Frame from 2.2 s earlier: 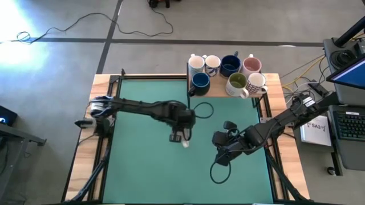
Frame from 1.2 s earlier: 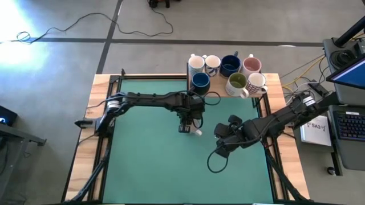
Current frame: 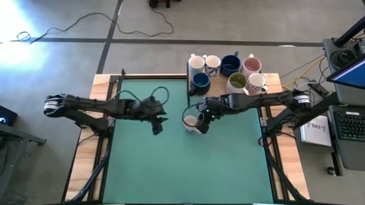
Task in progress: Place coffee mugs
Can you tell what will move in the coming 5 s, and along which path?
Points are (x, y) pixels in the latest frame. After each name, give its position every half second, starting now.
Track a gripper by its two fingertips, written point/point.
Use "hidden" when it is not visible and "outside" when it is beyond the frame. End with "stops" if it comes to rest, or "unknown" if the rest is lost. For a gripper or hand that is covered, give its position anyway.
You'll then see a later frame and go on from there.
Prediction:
white mug with blue pattern: (191, 124) (191, 124) (192, 125) (195, 126) (203, 118) (210, 111) (217, 104) (220, 96) (218, 89) (218, 86) (218, 85)
robot's left gripper: (167, 114)/(168, 118) (159, 115)/(160, 119) (158, 116)/(159, 120) (158, 116)/(159, 120) (157, 116)/(158, 120) (157, 116)/(157, 120) stops
robot's right gripper: (197, 119)/(198, 117) (194, 119)/(196, 116) (194, 120)/(196, 118) (196, 122)/(196, 122) (208, 111)/(208, 111) (218, 113)/(218, 113) (226, 104)/(226, 104) (228, 91)/(228, 91) (225, 85)/(225, 85) stops

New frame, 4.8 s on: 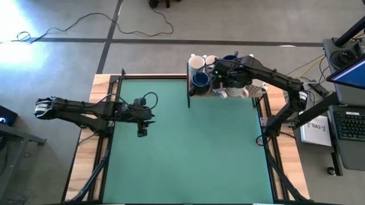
robot's right gripper: (225, 83)/(225, 83) (224, 81)/(224, 81) (224, 80)/(224, 80) (223, 80)/(226, 80) (220, 77)/(223, 75) (222, 94)/(224, 92) (222, 110)/(223, 108) (226, 115)/(227, 114) stops

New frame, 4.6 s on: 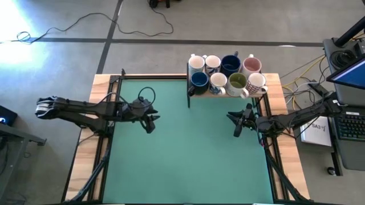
robot's left gripper: (158, 112)/(160, 116) (158, 112)/(160, 116) (151, 111)/(153, 114) (144, 106)/(145, 109) (140, 103)/(141, 106) stops
robot's right gripper: (228, 114)/(228, 113) (228, 114)/(228, 113) (228, 114)/(228, 113) (228, 114)/(228, 113) (228, 114)/(228, 113) (228, 114)/(228, 113) (228, 114)/(228, 113) (229, 113)/(229, 112) (234, 109)/(234, 108) (237, 106)/(237, 105) (239, 105)/(239, 104)

